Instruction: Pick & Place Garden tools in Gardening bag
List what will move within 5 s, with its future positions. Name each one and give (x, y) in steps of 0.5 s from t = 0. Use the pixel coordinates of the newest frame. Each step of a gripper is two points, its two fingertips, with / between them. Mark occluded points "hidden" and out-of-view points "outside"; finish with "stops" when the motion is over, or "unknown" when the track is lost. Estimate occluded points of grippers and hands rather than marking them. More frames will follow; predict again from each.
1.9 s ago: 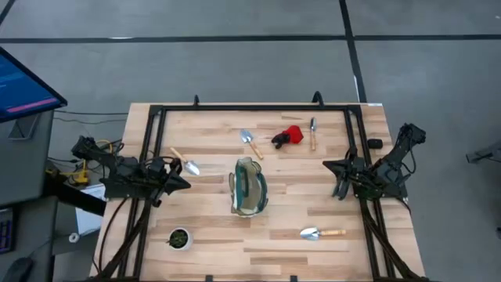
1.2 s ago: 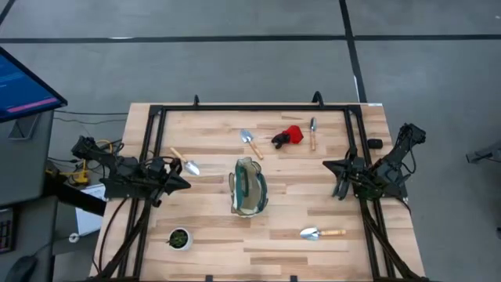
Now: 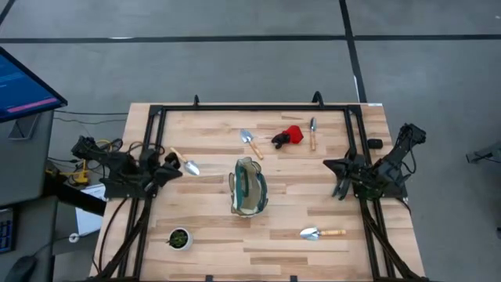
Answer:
red and black glove: (288, 136) (288, 136) (288, 136) (288, 136) (288, 136) (288, 136) (294, 138) (268, 132) (259, 153) (250, 173) (246, 187)
robot's left gripper: (182, 173)/(182, 173) (177, 156)/(177, 156) (178, 154)/(175, 156) (179, 153)/(174, 157) (180, 153)/(174, 158) (180, 153)/(173, 158) (180, 153)/(173, 158) (180, 153)/(173, 158) (180, 152)/(174, 158) (184, 155)/(179, 161) (187, 157)/(182, 163)
robot's right gripper: (324, 160)/(324, 160) (336, 138)/(336, 138) (341, 119)/(349, 109) (311, 109)/(322, 94) (288, 126)/(290, 112) (285, 144)/(284, 132) (288, 141)/(288, 139) (257, 132)/(257, 130) (244, 176)/(243, 174) (240, 198)/(238, 197) (236, 185)/(235, 184)

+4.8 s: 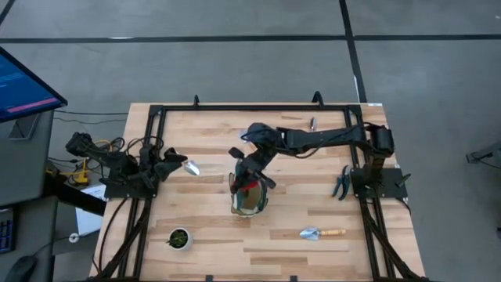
red and black glove: (245, 186) (247, 189) (250, 193) (251, 195) (251, 194) hidden (250, 190) (250, 190) (250, 190) (250, 190) (247, 192)
robot's left gripper: (188, 158)/(183, 164) (185, 155)/(179, 160) (183, 154)/(177, 159) (183, 154)/(177, 159) (182, 153)/(176, 158) (182, 156)/(175, 161) (181, 155)/(174, 160) (180, 154)/(173, 159) (181, 148)/(175, 152) (180, 140)/(176, 142) (179, 138)/(175, 139)
robot's right gripper: (236, 188)/(235, 186) (232, 173)/(232, 171) (238, 173)/(239, 172) (242, 174)/(244, 172) (242, 178)/(248, 173) (244, 182)/(254, 173) (295, 151)/(308, 144) (320, 131)/(332, 125) (314, 136)/(324, 128) (296, 147)/(304, 142) (272, 177)/(276, 167)

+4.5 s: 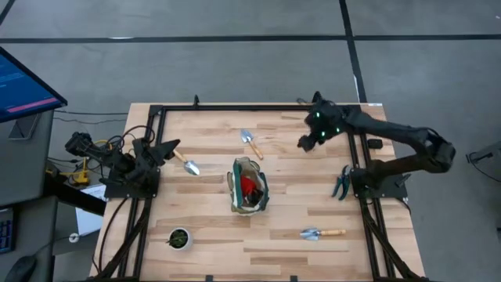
narrow wooden-handled trowel: hidden hidden (313, 134) (313, 134) (313, 134) (313, 134) (313, 134) (313, 134) (312, 135) (310, 136) (269, 118)
robot's right gripper: (296, 147)/(304, 142) (272, 177)/(276, 167) (254, 183)/(258, 172) (261, 174)/(265, 163) (302, 135)/(311, 126) (315, 133)/(318, 121) (318, 120)/(329, 115) (312, 126)/(323, 122) (310, 135)/(319, 132) (306, 134)/(308, 133) (266, 120)/(267, 118)

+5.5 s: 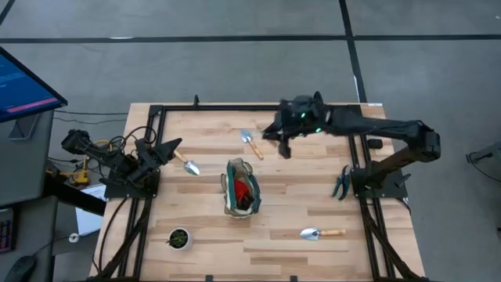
narrow wooden-handled trowel: (269, 139) (275, 164) (278, 180) (271, 169) (269, 169) (270, 178) (270, 180) (269, 181) stops
robot's left gripper: (182, 139)/(179, 140) (182, 140)/(177, 140) (181, 139)/(177, 140) (181, 139)/(176, 139) (187, 134)/(183, 141) (236, 152)/(234, 161) (246, 168)/(242, 177) (250, 167)/(246, 177) (246, 156)/(243, 166) (250, 165)/(248, 173) (251, 168)/(247, 177)
robot's right gripper: (265, 136)/(266, 133) (289, 173)/(289, 171) (274, 184)/(274, 184) (263, 163)/(264, 163) (264, 170)/(265, 170) (265, 179)/(266, 179) (266, 182)/(266, 182) (265, 182)/(266, 183) stops

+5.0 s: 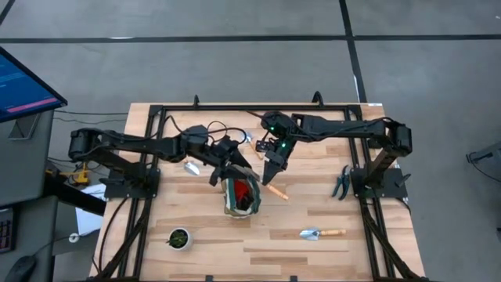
narrow wooden-handled trowel: (267, 184) (266, 184) (266, 184) (267, 183) (268, 182) (263, 155) (246, 106) (232, 89) stops
robot's left gripper: (251, 168)/(247, 177) (251, 169)/(247, 177) (251, 170)/(248, 176) (249, 174)/(249, 174) (249, 175)/(249, 175) (249, 157)/(249, 158) (220, 113)/(220, 113) (217, 105)/(217, 105) stops
robot's right gripper: (264, 186)/(264, 186) (263, 186)/(264, 186) (261, 185)/(261, 185) (261, 185)/(261, 185) (261, 182)/(261, 182) (294, 152)/(293, 148) (309, 110)/(310, 101) (262, 94)/(263, 83) (249, 88)/(247, 76) (242, 84)/(238, 69) (240, 75)/(240, 66)

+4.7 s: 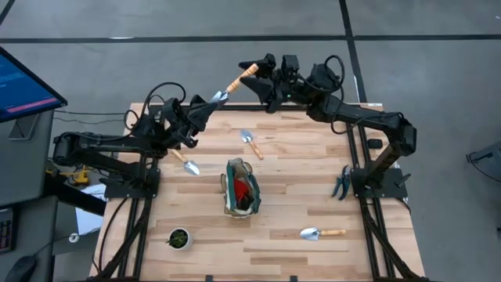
narrow wooden-handled trowel: (233, 87) (233, 87) (236, 87) (261, 92) (271, 114) (255, 145) (248, 156) (247, 161) stops
robot's left gripper: (216, 103)/(216, 103) (217, 103)/(217, 103) (219, 103)/(219, 104) (221, 104)/(218, 112) (192, 94)/(190, 102) (192, 92)/(191, 99) (193, 92)/(192, 99) (193, 90)/(192, 97) (191, 87)/(191, 92) stops
robot's right gripper: (241, 77)/(240, 64) (240, 73)/(240, 69) (242, 72)/(242, 69) (265, 61)/(267, 58) (272, 114)/(274, 112) (248, 144)/(250, 141) (245, 147)/(247, 145) (244, 155)/(245, 153) (244, 158)/(245, 156) (242, 160)/(247, 152) (250, 151)/(257, 138)

